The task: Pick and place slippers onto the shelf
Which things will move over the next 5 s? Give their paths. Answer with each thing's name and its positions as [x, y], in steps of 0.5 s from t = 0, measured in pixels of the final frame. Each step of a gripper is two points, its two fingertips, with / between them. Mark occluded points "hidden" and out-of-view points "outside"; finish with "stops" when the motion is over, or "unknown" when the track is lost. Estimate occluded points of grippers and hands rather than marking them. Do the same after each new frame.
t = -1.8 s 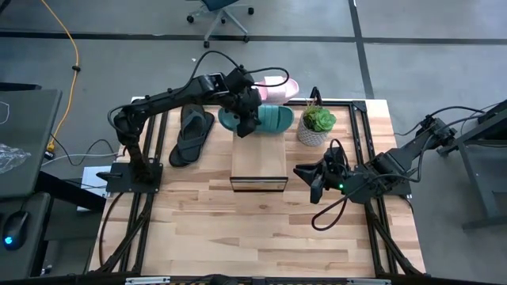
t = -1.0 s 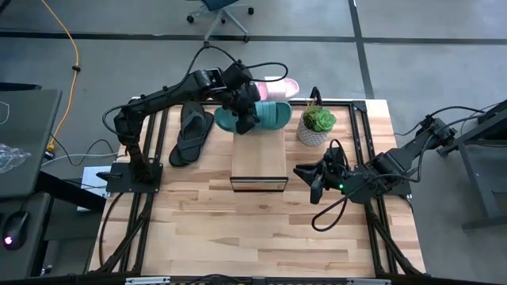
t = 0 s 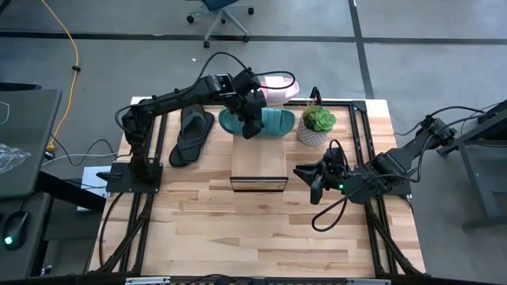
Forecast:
robot's left gripper: [263, 125]/[263, 125] [265, 120]/[265, 120] [262, 124]/[262, 124] [263, 124]/[263, 125] [260, 117]/[263, 123] [249, 100]/[252, 106] [226, 95]/[229, 101] [199, 89]/[203, 96] [183, 105]/[188, 112] [186, 129]/[192, 134] [182, 128]/[188, 132]

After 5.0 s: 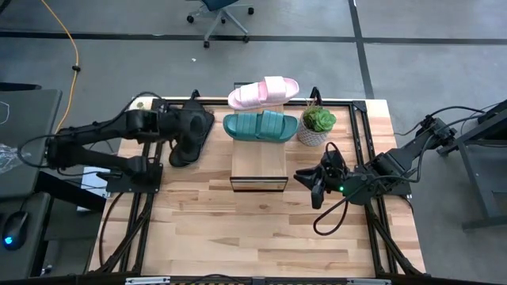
robot's left gripper: [182, 128]/[188, 132] [179, 121]/[185, 125] [187, 121]/[190, 124] [185, 119]/[190, 123] [184, 117]/[189, 121] [183, 119]/[188, 123] [184, 120]/[189, 125] [185, 121]/[187, 123] [184, 122]/[184, 122] stops

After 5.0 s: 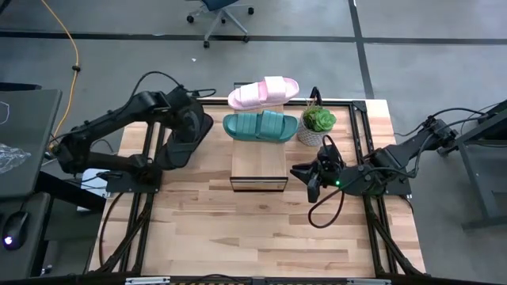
black flip-flops: [184, 135] [187, 119] [195, 122] [223, 137] [240, 145] [255, 152] [257, 154] stops
robot's left gripper: [180, 123]/[180, 123] [181, 106]/[181, 106] [194, 104]/[194, 104] [226, 127]/[226, 127] [247, 137]/[247, 137] [259, 146]/[259, 146] [265, 142]/[265, 142] stops
robot's right gripper: [291, 170]/[292, 167] [291, 171]/[292, 168] [297, 163]/[298, 160] [316, 153]/[317, 151] stops

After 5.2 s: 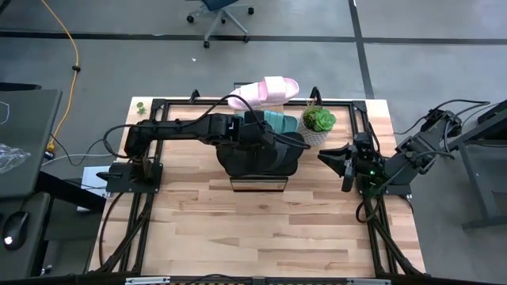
robot's left gripper: [267, 139]/[266, 145] [261, 142]/[259, 152] [255, 137]/[254, 146] [231, 129]/[232, 138] [202, 154]/[202, 157] [220, 161]/[220, 162] [213, 160]/[213, 160] [208, 161]/[208, 161] [208, 170]/[208, 170] [206, 177]/[206, 177] [205, 183]/[205, 183]
robot's right gripper: [318, 155]/[320, 152] [318, 155]/[320, 152] [320, 156]/[322, 154] [325, 168]/[326, 165] [318, 189]/[317, 185] [296, 161]/[295, 161] [304, 156]/[304, 156] [309, 158]/[309, 158] [309, 159]/[309, 159] [306, 170]/[306, 170] [307, 174]/[307, 174]

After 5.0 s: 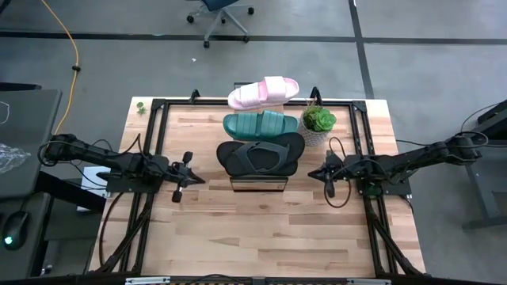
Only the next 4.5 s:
robot's right gripper: [307, 174]/[307, 174] [308, 176]/[308, 176] [312, 167]/[312, 167] [316, 164]/[316, 164] stops

